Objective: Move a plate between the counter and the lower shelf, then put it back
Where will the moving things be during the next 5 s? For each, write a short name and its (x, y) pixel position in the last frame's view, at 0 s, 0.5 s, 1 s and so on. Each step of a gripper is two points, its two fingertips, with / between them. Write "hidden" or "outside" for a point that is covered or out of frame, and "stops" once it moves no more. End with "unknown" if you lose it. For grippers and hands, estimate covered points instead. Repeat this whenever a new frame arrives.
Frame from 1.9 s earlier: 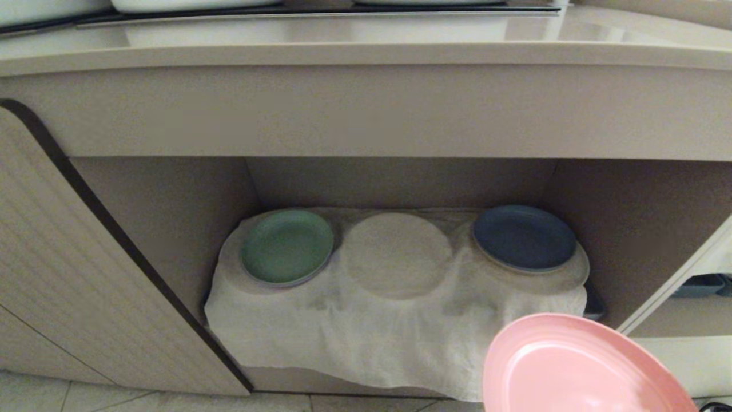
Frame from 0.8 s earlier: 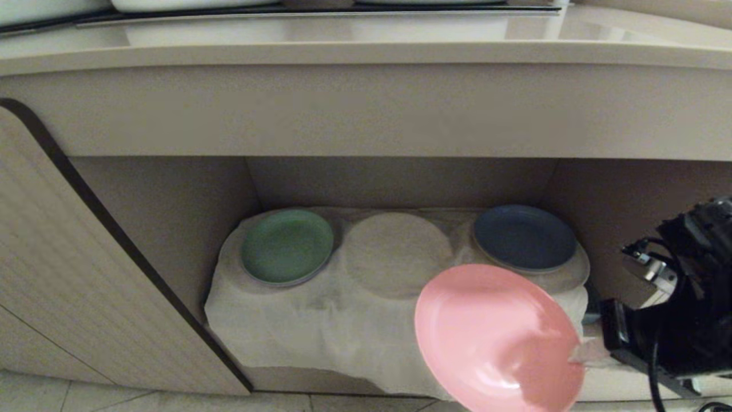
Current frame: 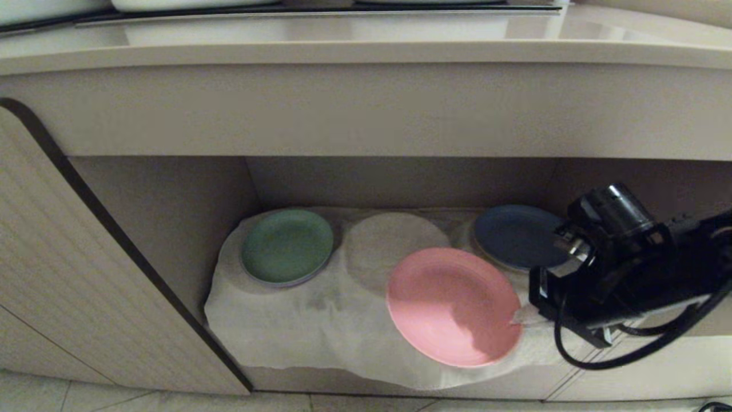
pink plate: (454, 307) (432, 284) (420, 274) (412, 264) (406, 256) (403, 255) stops
robot's right gripper: (515, 322)/(518, 324) (484, 303)/(487, 305) (469, 291)/(472, 293) (458, 283)/(460, 285) (449, 275)/(451, 276) (446, 273)/(448, 274) (444, 272)/(446, 274) (443, 272)/(445, 274) (440, 269)/(448, 276) (432, 262)/(460, 283) (434, 264)/(471, 292)

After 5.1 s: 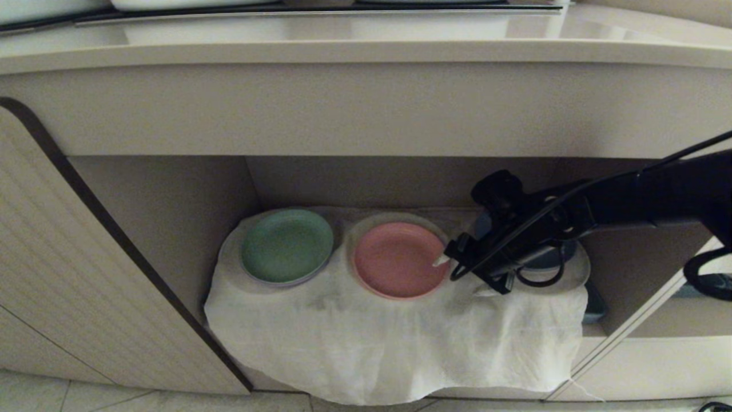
robot's right gripper: (435, 265)/(475, 293) (444, 278)/(491, 304) (465, 299)/(515, 322) (545, 371)/(553, 373) outside outside outside outside outside outside outside

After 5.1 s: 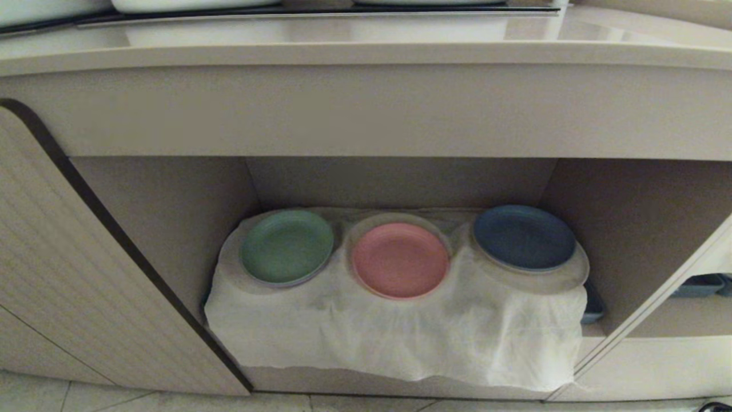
robot's right gripper: outside outside (731, 396)/outside (656, 394)/(658, 392) (583, 381)/(585, 380) (517, 320)/(518, 319) (483, 290)/(485, 290) (466, 282)/(467, 282) (461, 278)/(463, 278) (452, 274)/(454, 274) (446, 270)/(447, 270)

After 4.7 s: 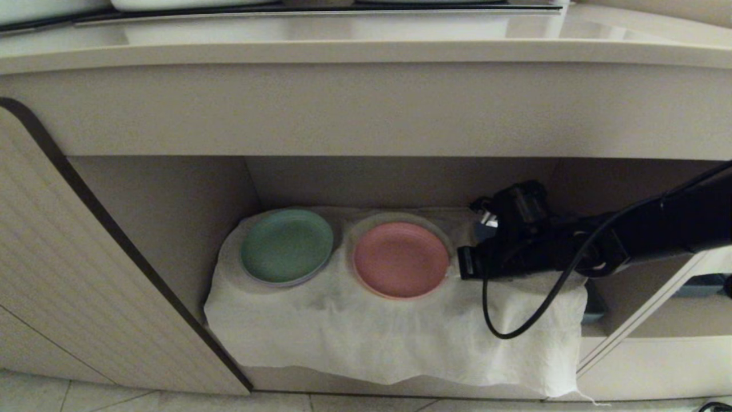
robot's right gripper: (448, 273)/(449, 273) (446, 268)/(447, 268) (442, 264)/(443, 265) (436, 263)/(451, 266) (425, 256)/(456, 262) (418, 253)/(454, 260) (411, 255)/(449, 261) (410, 257)/(449, 263) (409, 259)/(449, 265) stops

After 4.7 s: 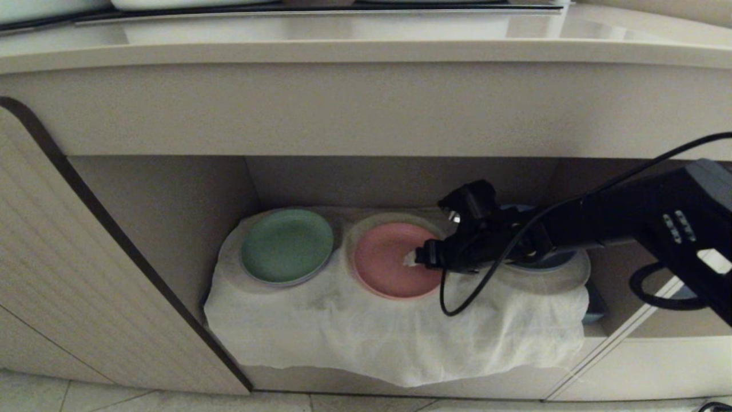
pink plate: (400, 260) (400, 260) (400, 260) (397, 262) (394, 265) (391, 268) (394, 269) (404, 274) (416, 289) (426, 302) (439, 316)
robot's right gripper: (406, 263)/(446, 268) (407, 264)/(447, 269) (408, 264)/(448, 269) (410, 264)/(450, 268) (421, 266)/(444, 268) (432, 266)/(433, 266) (434, 268)/(436, 268) (448, 273)/(449, 273) (459, 282)/(461, 283) (471, 292)/(473, 292) (487, 304)/(489, 305)

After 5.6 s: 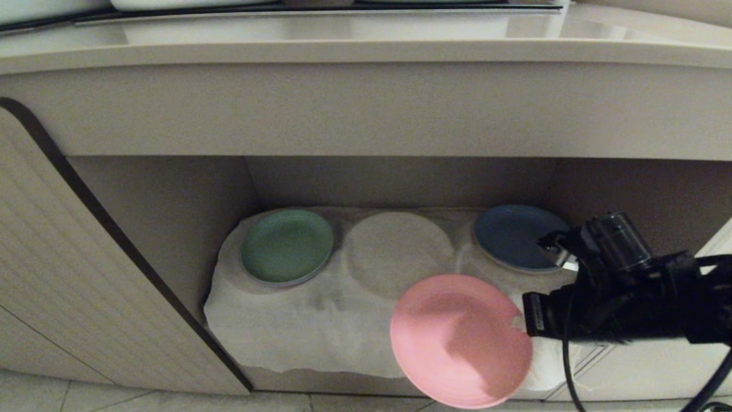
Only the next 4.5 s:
pink plate: (462, 341) (491, 366) (528, 385) (555, 407) (572, 411) (582, 411) (588, 411) stops
robot's right gripper: (514, 326)/(516, 326) (547, 356)/(549, 356) (594, 377)/(597, 377) outside outside outside outside stops

